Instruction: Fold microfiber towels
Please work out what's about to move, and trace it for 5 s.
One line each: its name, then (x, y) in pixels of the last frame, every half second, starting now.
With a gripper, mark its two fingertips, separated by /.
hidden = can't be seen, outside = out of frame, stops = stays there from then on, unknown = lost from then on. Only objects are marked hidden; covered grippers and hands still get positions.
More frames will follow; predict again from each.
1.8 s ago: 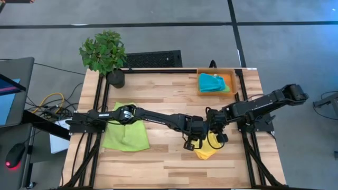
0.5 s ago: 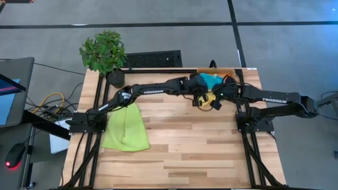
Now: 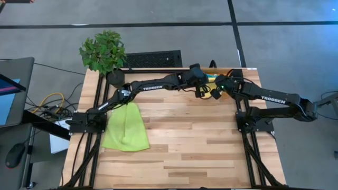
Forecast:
yellow towel: (210, 88) (210, 90) (210, 85) (210, 82) stops
robot's left gripper: (206, 79)/(206, 79) (208, 83)/(208, 83) (206, 74)/(206, 74) (205, 71)/(205, 73) (204, 68)/(205, 74) (190, 82)/(191, 87) (166, 96)/(168, 102) (152, 114)/(155, 119) (145, 137)/(149, 142) (147, 146)/(151, 151) (146, 143)/(150, 148)
robot's right gripper: (220, 80)/(220, 79) (218, 81)/(218, 80) (222, 75)/(222, 74) (220, 77)/(222, 76) (219, 77)/(225, 72) (211, 81)/(217, 74) (204, 97)/(207, 88) (203, 106)/(205, 97) stops

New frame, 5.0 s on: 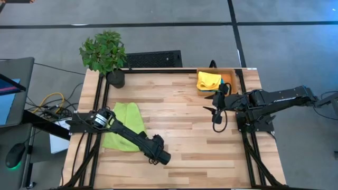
lime green towel: (126, 128) (126, 128) (134, 130) (139, 132) (142, 133) (144, 135) (146, 136) (146, 138) (148, 139) (153, 138) (155, 138)
robot's left gripper: (146, 143)/(150, 148) (152, 146)/(152, 147) (160, 145)/(160, 145) (158, 147)/(158, 147) (158, 148)/(158, 148) (158, 147)/(158, 147) (158, 149)/(158, 149) (157, 158)/(157, 158) (154, 162)/(154, 162) (153, 159)/(153, 159) (153, 163)/(153, 163)
robot's right gripper: (203, 107)/(205, 98) (203, 107)/(205, 98) (204, 108)/(205, 99) (192, 122)/(190, 113) (179, 134)/(176, 126) (168, 138)/(164, 131) (165, 138)/(161, 131) (167, 133)/(164, 126) (169, 131)/(168, 130) (176, 126)/(175, 126) (177, 126)/(177, 125)

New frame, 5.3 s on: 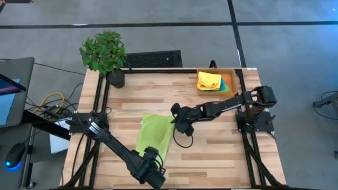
robot's left gripper: (149, 164)/(149, 164) (147, 163)/(147, 163) (145, 158)/(145, 158) (142, 161)/(142, 161) (140, 161)/(140, 161) (139, 160)/(140, 160) (144, 152)/(148, 153) (152, 134)/(155, 137) (149, 128)/(152, 131) (149, 128)/(152, 131) (140, 127)/(143, 129)
robot's right gripper: (171, 123)/(171, 123) (168, 123)/(168, 123) (163, 123)/(163, 123) (155, 121)/(155, 121) (154, 118)/(154, 118) (155, 120)/(153, 117) (154, 120)/(150, 113) stops

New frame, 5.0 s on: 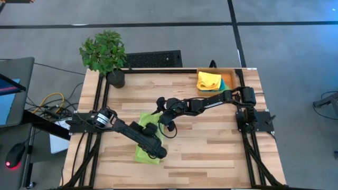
robot's left gripper: (140, 127)/(143, 129) (142, 128)/(145, 131) (154, 128)/(156, 132) (157, 130)/(159, 134) (148, 124)/(151, 128) (148, 121)/(151, 125) (156, 121)/(159, 123) (152, 119)/(155, 121) (150, 119)/(150, 119) (141, 118)/(141, 118) (139, 119)/(141, 122)
robot's right gripper: (155, 121)/(152, 114) (156, 120)/(152, 113) (155, 120)/(152, 113) (156, 120)/(152, 113) (156, 120)/(152, 113) (167, 113)/(164, 105) (187, 118)/(182, 110) (191, 123)/(186, 114) stops

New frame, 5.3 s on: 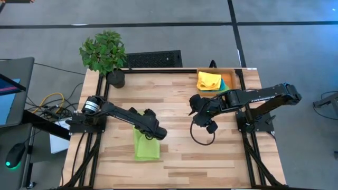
lime green towel: (146, 136) (146, 135) (146, 135) (146, 135) (146, 135) (146, 135) (146, 135) (146, 135) (146, 135) (146, 129) (146, 124)
robot's left gripper: (136, 118)/(140, 121) (147, 151)/(149, 155) (142, 158)/(144, 162) (141, 155)/(142, 160) (143, 157)/(144, 161) (143, 157)/(144, 162) (144, 158)/(144, 162) (142, 154)/(143, 159) (143, 156)/(143, 159) (144, 148)/(144, 149) (145, 132)/(145, 132)

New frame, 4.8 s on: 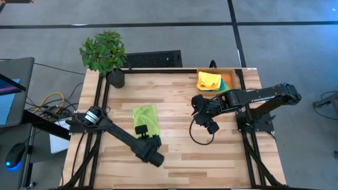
lime green towel: (146, 126) (146, 121) (146, 117) (145, 116) (145, 117) (145, 117) (145, 117) (145, 117) (145, 117) (145, 117) (149, 119)
robot's left gripper: (146, 140)/(146, 140) (146, 124)/(146, 124) (146, 114)/(146, 114) (138, 109)/(138, 109) (139, 107)/(141, 110) (144, 122)/(147, 126) (152, 123)/(154, 126) (152, 122)/(154, 126) (150, 122)/(153, 126) (150, 124)/(152, 126) (157, 126)/(157, 126)

